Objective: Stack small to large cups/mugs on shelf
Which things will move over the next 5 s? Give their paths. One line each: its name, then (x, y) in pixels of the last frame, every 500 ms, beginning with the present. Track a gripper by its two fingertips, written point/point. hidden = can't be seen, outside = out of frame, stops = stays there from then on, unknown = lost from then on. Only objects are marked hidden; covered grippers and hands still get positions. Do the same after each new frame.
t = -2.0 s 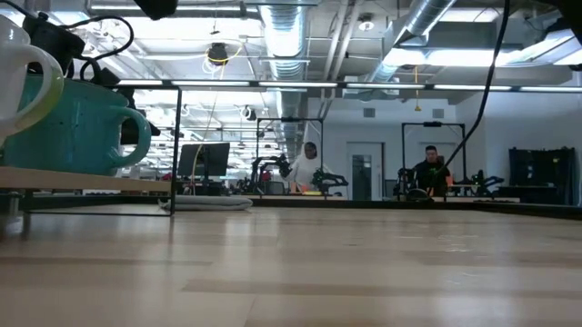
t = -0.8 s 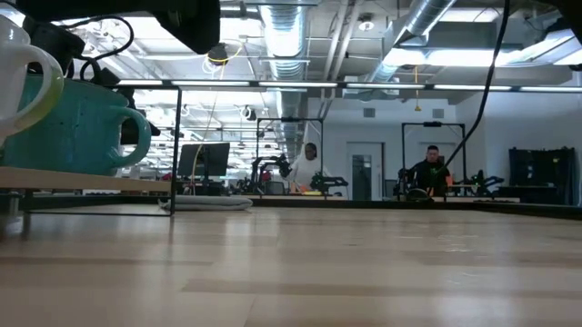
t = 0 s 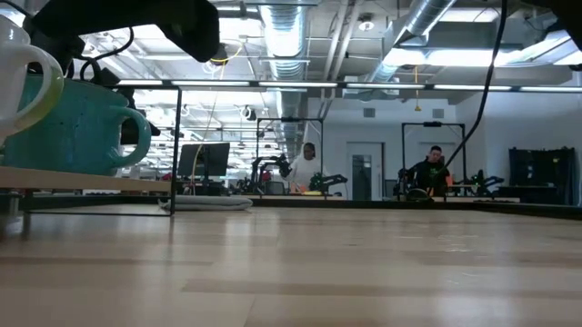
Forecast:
robot's left gripper: (147, 147)/(159, 140) (147, 147)/(159, 140) (147, 147)/(159, 140) (146, 148)/(159, 141) (146, 148)/(159, 142) (146, 148)/(159, 142) (146, 148)/(159, 142) (146, 148)/(159, 142) (149, 148)/(161, 140) (155, 146)/(164, 133) (158, 129)/(166, 116)
robot's right gripper: outside/(47, 30) outside/(56, 34) outside outside outside outside outside outside outside/(32, 4) outside (122, 72)/(144, 91)

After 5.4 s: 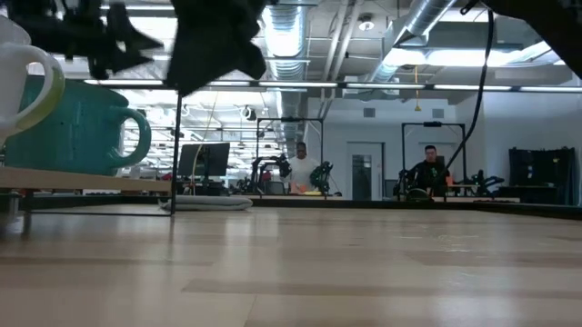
robot's left gripper: (152, 67)/(162, 56) outside outside outside outside outside (154, 2)/outside (166, 12)/outside (174, 5)/outside outside outside
robot's right gripper: (169, 86)/(182, 97) (218, 40)/(224, 46) outside outside outside outside outside (317, 5)/(322, 15) (324, 33)/(330, 41) (329, 47)/(335, 54) (330, 48)/(334, 55)

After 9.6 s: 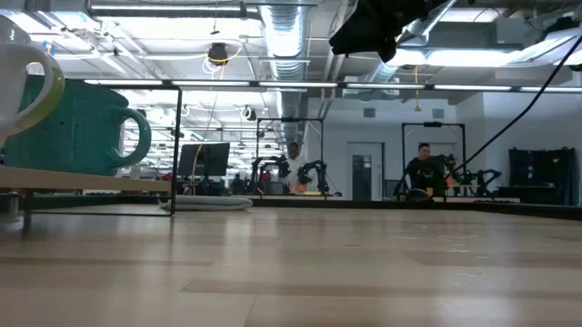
robot's left gripper: outside outside outside outside outside outside outside (143, 35)/(143, 21) (146, 68)/(151, 58) (144, 94)/(151, 84) (149, 101)/(156, 92)
robot's right gripper: (329, 45)/(333, 54) (329, 45)/(332, 53) (329, 44)/(332, 52) (331, 29)/(334, 38) outside outside outside/(381, 2) (427, 2)/(427, 12) (447, 28)/(446, 39) (449, 48)/(448, 58) (444, 71)/(445, 79)

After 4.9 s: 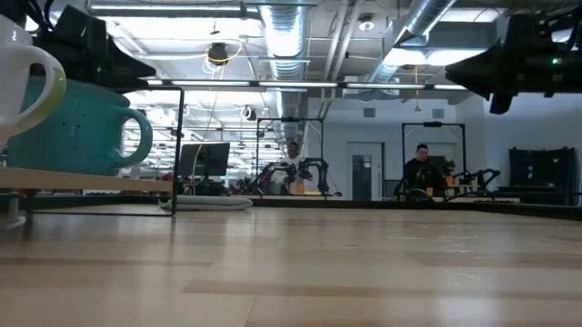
white mug with green-tinted handle: (13, 84) (17, 92) stops
robot's left gripper: (148, 96)/(155, 87) (146, 107)/(156, 102) (148, 111)/(157, 106) (149, 111)/(157, 107) (137, 92)/(147, 90) (111, 96)/(128, 98) (74, 103)/(97, 108) (84, 122)/(103, 129) (85, 132)/(105, 136) stops
robot's right gripper: (444, 68)/(445, 77) (445, 80)/(449, 86) (448, 102)/(452, 108) (447, 117)/(451, 122) (446, 130)/(451, 135) (446, 130)/(451, 135) (446, 131)/(451, 136) (450, 133)/(456, 137) (450, 132)/(456, 137) (451, 133)/(457, 137) (449, 105)/(455, 108)

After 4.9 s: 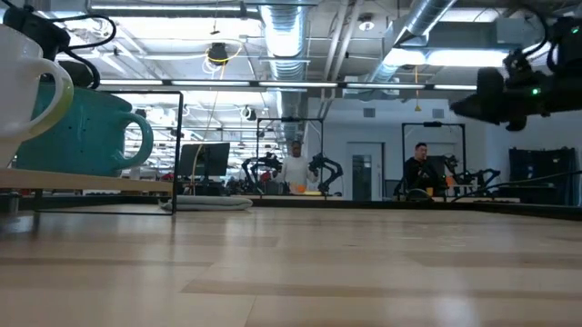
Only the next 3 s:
robot's left gripper: (85, 132)/(105, 136) (86, 107)/(106, 109) (86, 125)/(105, 129) (84, 129)/(104, 132) stops
robot's right gripper: (449, 114)/(455, 118) (453, 97)/(459, 101) (454, 113)/(459, 117) stops

